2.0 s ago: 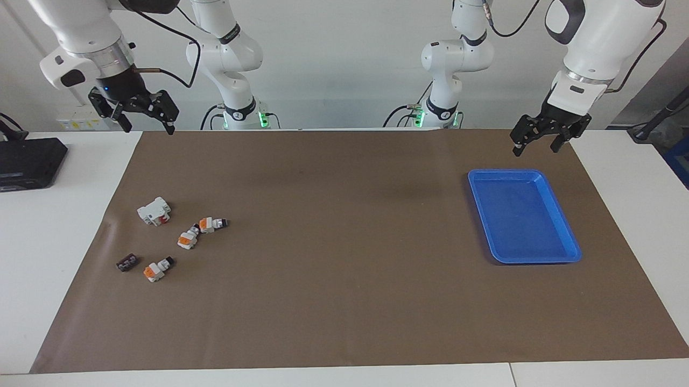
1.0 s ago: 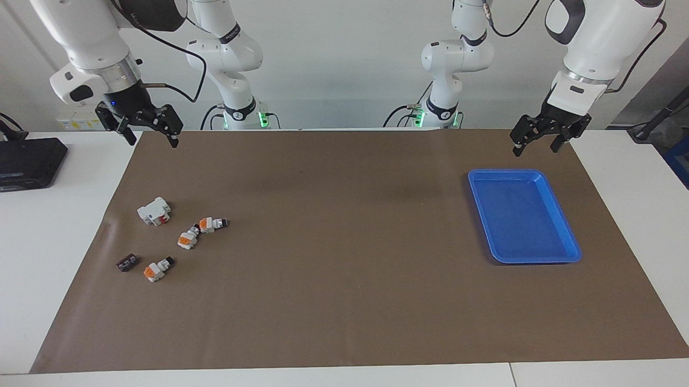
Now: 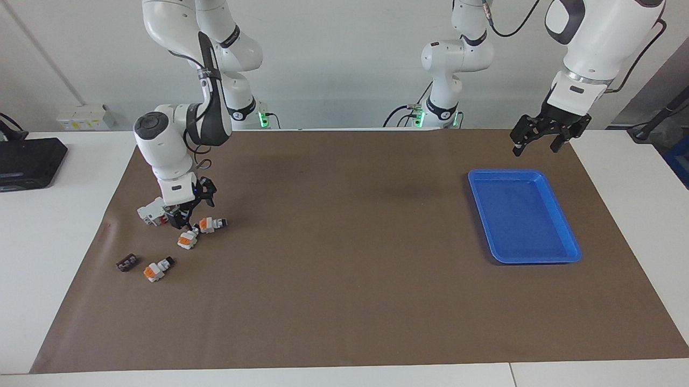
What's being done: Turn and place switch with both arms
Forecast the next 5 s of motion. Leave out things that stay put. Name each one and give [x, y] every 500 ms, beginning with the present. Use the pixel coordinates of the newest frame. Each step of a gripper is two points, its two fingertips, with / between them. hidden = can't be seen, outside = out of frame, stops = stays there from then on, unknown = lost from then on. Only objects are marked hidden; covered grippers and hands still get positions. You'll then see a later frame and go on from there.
white and orange switch with black knob: [212, 225] [212, 225] [212, 225] [212, 226] [219, 227] [252, 218] [304, 208] [355, 191] [381, 181] [393, 174] [398, 178]
robot's left gripper: [518, 153]/[553, 150] [518, 153]/[553, 150] [518, 153]/[553, 150] [518, 153]/[553, 150] [518, 153]/[553, 150] [518, 153]/[553, 150] [518, 153]/[553, 150] [515, 153]/[550, 150] [514, 153]/[549, 150] [491, 153]/[519, 154] [457, 160]/[474, 163]
robot's right gripper: [190, 229]/[211, 207] [197, 235]/[211, 212] [199, 239]/[213, 217] [204, 238]/[212, 224] [215, 235]/[221, 225] [252, 228]/[255, 218] [304, 219]/[306, 208] [361, 201]/[364, 191] [380, 191]/[382, 182] [393, 183]/[395, 174] [395, 189]/[397, 179]

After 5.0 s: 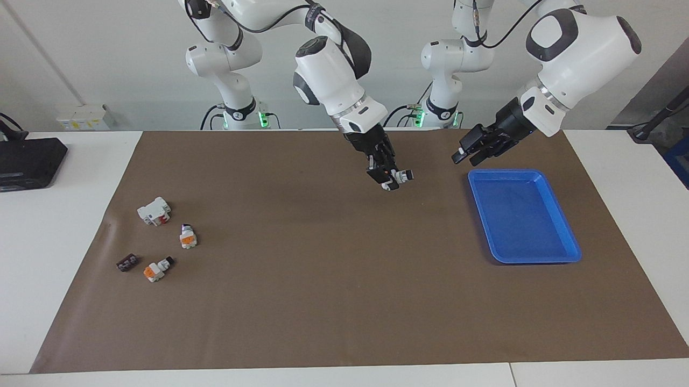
robot's left gripper: [456, 160]/[472, 163] [441, 171]/[449, 172] [432, 171]/[437, 173] [413, 172]/[418, 174] [419, 174]/[424, 175] [421, 172]/[423, 172] [417, 168]/[419, 168] [418, 168]/[419, 168] [418, 170]/[420, 170] [420, 174]/[420, 173] [422, 180]/[421, 177]

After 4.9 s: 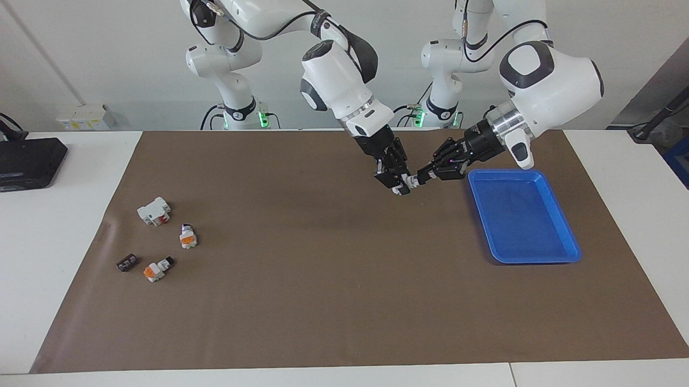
white and orange switch with black knob: [408, 184] [410, 186] [411, 186] [411, 186] [429, 204] [447, 212] [482, 217] [525, 212] [547, 208] stops
robot's left gripper: [421, 178]/[421, 176] [425, 182]/[423, 179] [426, 183]/[425, 180] [427, 183]/[425, 180] [448, 200]/[446, 197] [459, 206]/[457, 202] [492, 211]/[491, 208] [532, 208]/[532, 205] [559, 202]/[560, 200] [554, 198]/[555, 196] [550, 198]/[556, 193]
robot's right gripper: [407, 194]/[410, 183] [409, 195]/[412, 185] [411, 195]/[414, 185] [411, 195]/[414, 185] [408, 193]/[414, 175] [380, 208]/[394, 184] [275, 232]/[304, 206] [175, 220]/[218, 205] [117, 175]/[160, 173] [115, 140]/[153, 145] [113, 133]/[152, 137]

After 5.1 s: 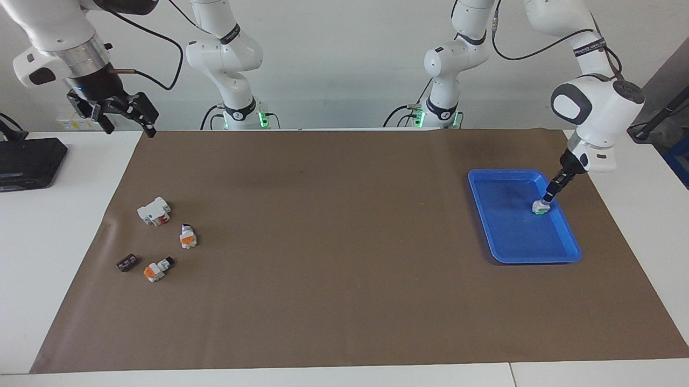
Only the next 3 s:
robot's left gripper: [549, 199]/[557, 191] [543, 197]/[556, 189] [514, 187]/[535, 181] [522, 160]/[544, 158] [553, 142]/[576, 141] [528, 148]/[562, 149] [529, 151]/[565, 153]

